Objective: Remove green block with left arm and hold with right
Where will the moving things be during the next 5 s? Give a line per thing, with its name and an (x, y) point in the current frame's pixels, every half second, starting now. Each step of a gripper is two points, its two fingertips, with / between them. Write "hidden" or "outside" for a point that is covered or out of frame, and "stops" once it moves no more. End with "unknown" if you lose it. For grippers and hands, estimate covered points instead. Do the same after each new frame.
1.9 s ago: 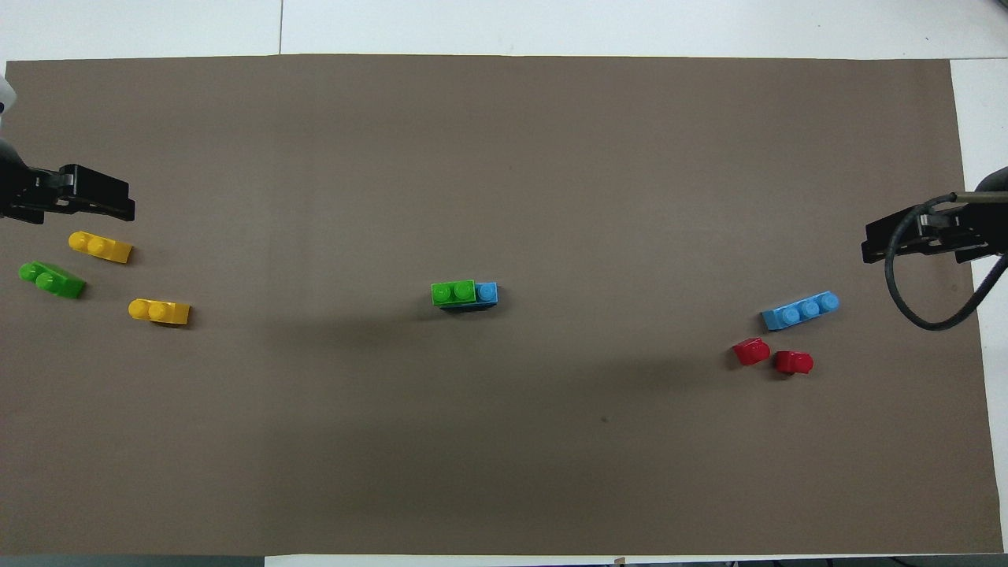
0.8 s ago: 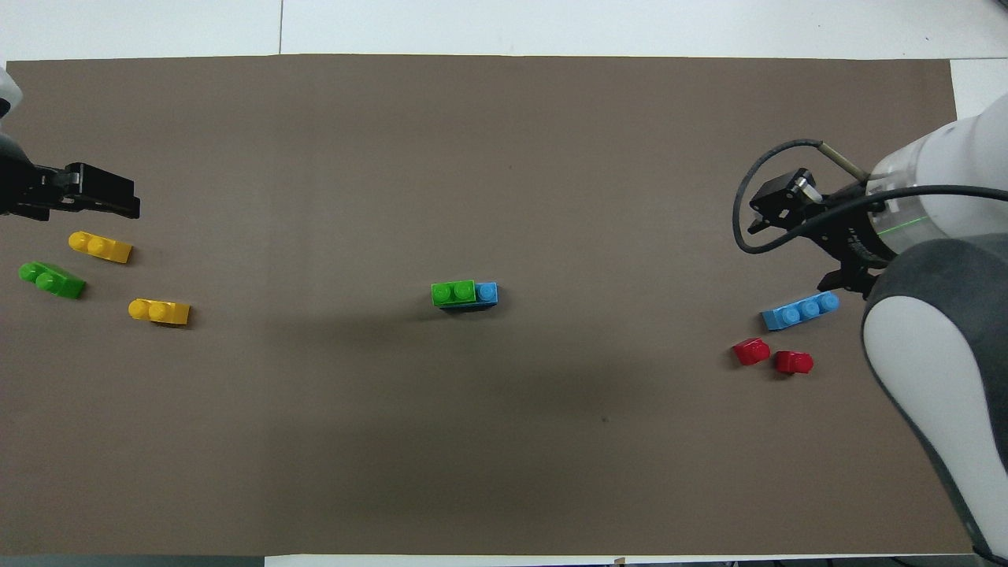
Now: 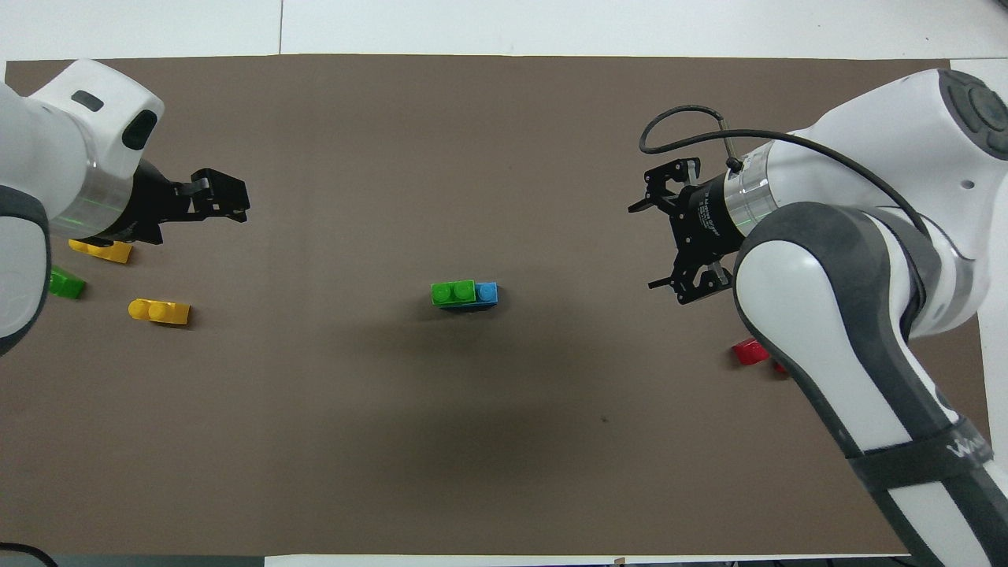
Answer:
green block: (454, 293) (454, 293) (454, 293) (454, 293) (454, 293) (454, 292) (454, 288) (454, 288) (454, 287) (423, 270) (351, 247)
long blue block: (466, 294) (466, 294) (466, 294) (466, 294) (466, 294) (466, 293) (466, 288) (466, 288) (466, 287) (466, 287) (500, 258)
robot's left gripper: (239, 211)/(161, 232) (312, 215)/(247, 256) (384, 228)/(349, 291) (422, 248)/(421, 314) (435, 262)/(447, 323) (437, 272)/(449, 330) (442, 273)/(456, 329) (444, 273)/(455, 317) (447, 277)/(452, 297) (427, 266)/(433, 288) (348, 235)/(353, 259)
robot's right gripper: (651, 280)/(632, 212) (590, 290)/(579, 226) (559, 305)/(546, 247) (531, 303)/(522, 247) (501, 313)/(494, 258) (493, 313)/(487, 262) (490, 296)/(488, 276) (490, 296)/(488, 276) (491, 295)/(489, 275) (489, 293)/(487, 272) (503, 279)/(502, 259)

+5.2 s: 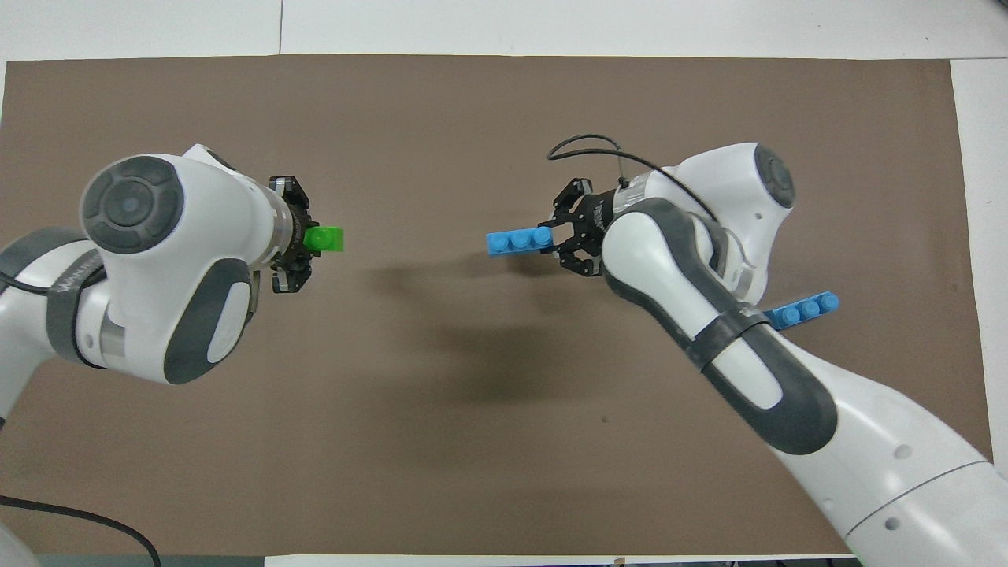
green block: (317, 238) (215, 235) (213, 239) (214, 236) (203, 231) stops
long blue block: (520, 241) (669, 222) (730, 243) (740, 252) stops
robot's left gripper: (312, 226)/(314, 249) (205, 219)/(202, 242) (210, 225)/(205, 246) (217, 225)/(212, 245) (201, 217)/(196, 237) (206, 203)/(190, 244) (192, 176)/(158, 226) (158, 182)/(94, 216) (125, 215)/(42, 231) (112, 251)/(22, 258) (112, 256)/(20, 259)
robot's right gripper: (543, 250)/(541, 229) (700, 228)/(696, 207) (757, 251)/(754, 231) (761, 259)/(757, 239) (758, 261)/(754, 239) (804, 259)/(790, 199) (875, 259)/(824, 206) (957, 266)/(872, 256) (964, 245)/(875, 247) (960, 259)/(872, 261) (961, 273)/(873, 274)

